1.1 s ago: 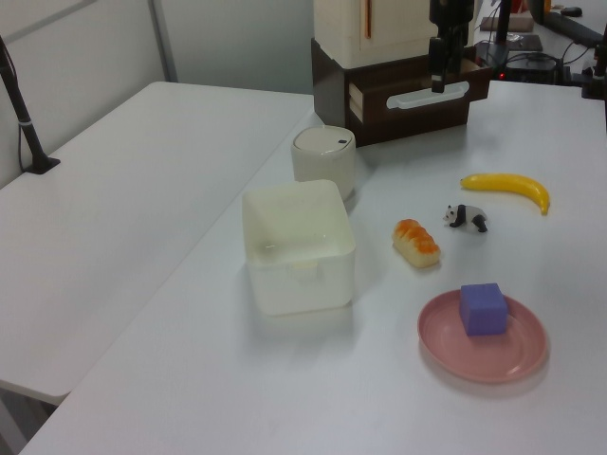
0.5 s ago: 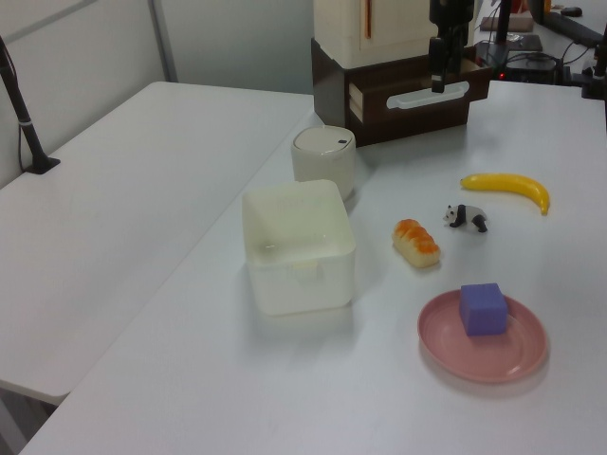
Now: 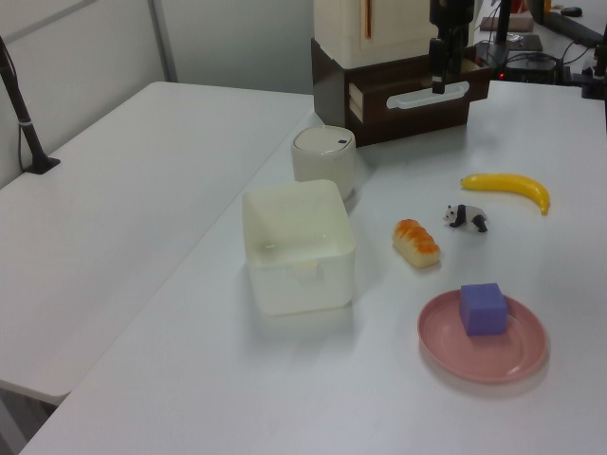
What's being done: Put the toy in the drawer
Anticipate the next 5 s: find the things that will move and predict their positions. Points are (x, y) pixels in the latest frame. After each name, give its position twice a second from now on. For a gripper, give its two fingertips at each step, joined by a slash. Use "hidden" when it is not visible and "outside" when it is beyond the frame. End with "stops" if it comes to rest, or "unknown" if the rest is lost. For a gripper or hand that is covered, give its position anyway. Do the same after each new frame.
toy panda: (466, 217) (466, 217) (466, 217) (466, 217) (465, 214) (454, 174) (433, 117) (418, 79) (414, 62) hidden hidden
gripper: (453, 74)/(438, 92) (466, 107)/(454, 126) (478, 168)/(471, 190) (475, 200)/(470, 219) (471, 212)/(468, 222) (461, 174)/(458, 184) (437, 112)/(434, 122) (418, 80)/(418, 89) (416, 52)/(419, 62) (411, 47)/(416, 72) (404, 77)/(401, 100)

